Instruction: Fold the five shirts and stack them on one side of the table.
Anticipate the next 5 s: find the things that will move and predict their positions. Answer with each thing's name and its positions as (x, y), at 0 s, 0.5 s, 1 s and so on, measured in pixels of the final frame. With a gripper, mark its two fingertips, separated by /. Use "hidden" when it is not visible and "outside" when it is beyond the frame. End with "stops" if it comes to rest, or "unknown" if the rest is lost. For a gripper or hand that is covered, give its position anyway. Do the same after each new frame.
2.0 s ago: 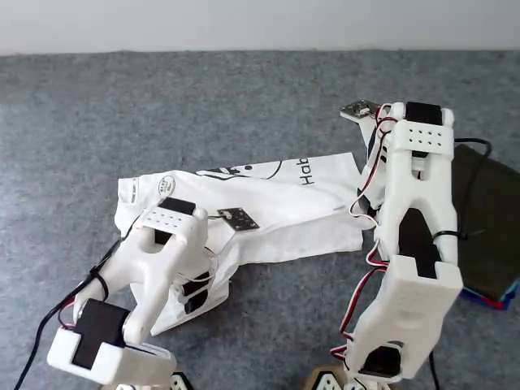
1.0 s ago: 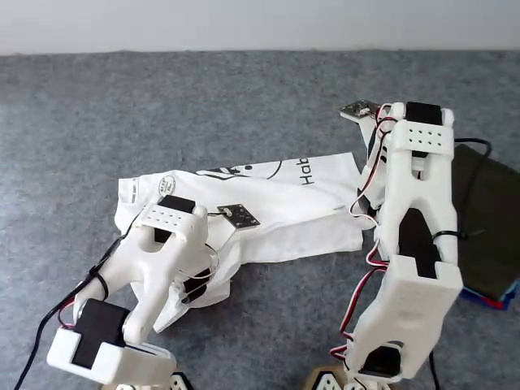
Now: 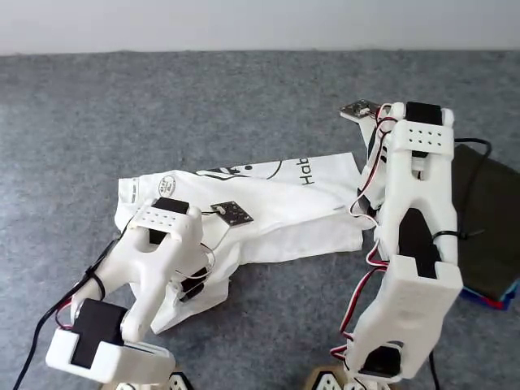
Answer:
white printed T-shirt: (227, 228) (227, 228) (227, 228) (227, 228) (227, 228) (227, 228) (227, 228) (227, 228) (231, 225) (241, 216) (242, 218)
left gripper: (169, 293)/(181, 302) (168, 291)/(180, 299) (169, 288)/(182, 297) (166, 292)/(180, 305) (166, 288)/(184, 306) (168, 291)/(187, 310) (169, 290)/(183, 301) (161, 260)/(171, 266) (124, 202)/(132, 206) (94, 164)/(103, 168) (147, 194)/(160, 200)
right gripper: (361, 210)/(366, 206) (361, 210)/(366, 206) (361, 210)/(366, 206) (361, 210)/(366, 206) (361, 210)/(366, 206) (361, 210)/(366, 206) (361, 210)/(366, 206) (365, 204)/(371, 199) (369, 169)/(375, 164) (359, 118)/(364, 113) (351, 127)/(357, 122)

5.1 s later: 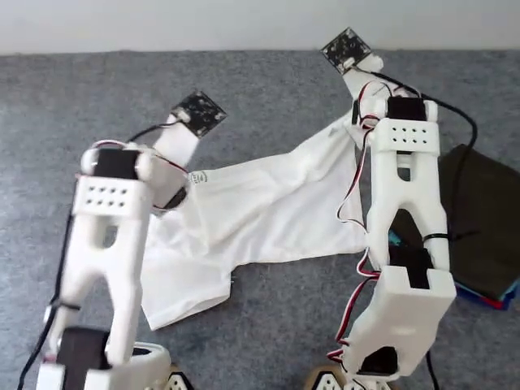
white printed T-shirt: (241, 219) (240, 221) (240, 221) (239, 217) (232, 202) (233, 204) (234, 205) (234, 206) (234, 207) (234, 206) (233, 192)
left gripper: (162, 203)/(175, 210) (186, 197)/(210, 210) (198, 200)/(215, 207) (199, 177)/(207, 181) (144, 133)/(152, 136) (145, 132)/(158, 136) (146, 131)/(163, 136) (157, 139)/(178, 145) (179, 150)/(193, 156) (175, 145)/(183, 149) (148, 123)/(156, 127)
right gripper: (350, 132)/(356, 127) (349, 151)/(354, 146) (346, 159)/(352, 154) (346, 159)/(352, 154) (362, 126)/(368, 121) (352, 132)/(357, 127) (341, 137)/(347, 132) (334, 148)/(340, 143) (334, 156)/(340, 151) (336, 144)/(342, 139) (340, 114)/(345, 109)

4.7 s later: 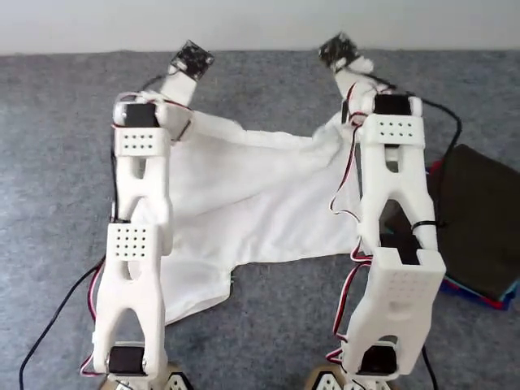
white printed T-shirt: (234, 205) (233, 183) (231, 180) (225, 193) (227, 216) (228, 224) (228, 226) stops
left gripper: (167, 140)/(175, 144) (136, 112)/(144, 117) (122, 110)/(130, 114) (114, 123)/(122, 127) (122, 181)/(130, 184) (128, 230)/(136, 233) (126, 244)/(134, 248) (113, 249)/(128, 257) (121, 214)/(135, 219) (134, 198)/(144, 201) (132, 179)/(143, 182)
right gripper: (337, 136)/(343, 131) (341, 99)/(347, 94) (342, 96)/(348, 91) (340, 134)/(346, 129) (341, 174)/(347, 169) (349, 204)/(354, 200) (355, 217)/(360, 212) (359, 208)/(373, 203) (337, 176)/(354, 171) (336, 180)/(349, 175) (340, 180)/(353, 175)

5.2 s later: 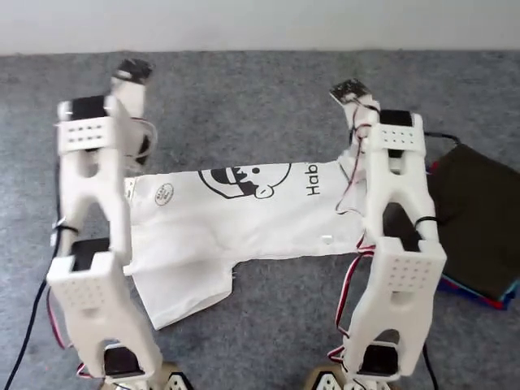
white printed T-shirt: (230, 228) (230, 228) (230, 228) (230, 228) (230, 228) (230, 228) (230, 228) (230, 228) (230, 227) (232, 223) (237, 214)
left gripper: (128, 168)/(139, 172) (0, 193)/(7, 196) outside outside outside outside outside outside outside outside outside
right gripper: (342, 176)/(355, 171) (260, 195)/(273, 190) (193, 231)/(203, 225) (171, 242)/(180, 236) (162, 233)/(171, 227) (153, 224)/(162, 219) (157, 245)/(166, 239) (148, 311)/(159, 302) (155, 322)/(164, 315) (147, 292)/(154, 288) (153, 232)/(159, 227)

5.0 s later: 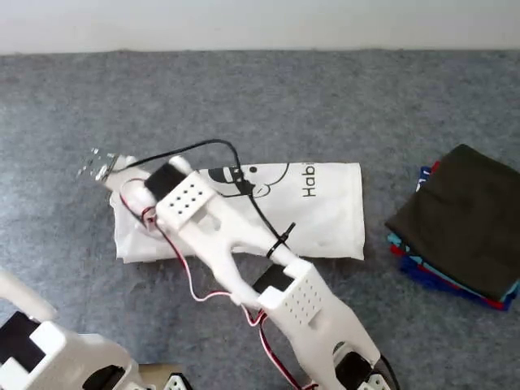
right gripper: (153, 232)/(159, 227) (180, 208)/(188, 203) (205, 230)/(216, 226) (195, 235)/(207, 230) (167, 242)/(178, 236) (191, 241)/(204, 236) (258, 220)/(276, 218) (313, 204)/(335, 204) (319, 210)/(346, 210) (314, 204)/(334, 203) (307, 194)/(316, 192)

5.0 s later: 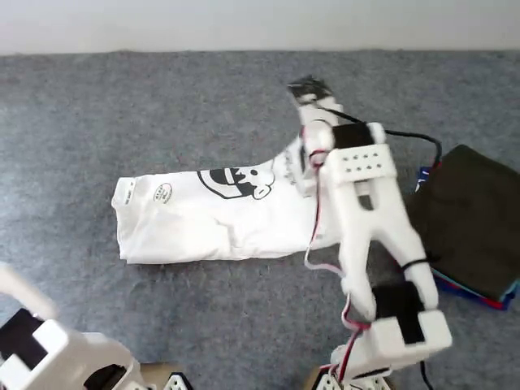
white printed T-shirt: (231, 210) (194, 213) (179, 215) (179, 216) (179, 217) (178, 220) stops
right gripper: (307, 194)/(316, 192) (206, 210)/(213, 206) (170, 221)/(178, 215) (179, 227)/(189, 220) (188, 234)/(200, 226) (168, 209)/(182, 201) (177, 210)/(190, 203) (195, 220)/(207, 213) (214, 209)/(225, 204) (225, 191)/(235, 186) (206, 207)/(217, 204)

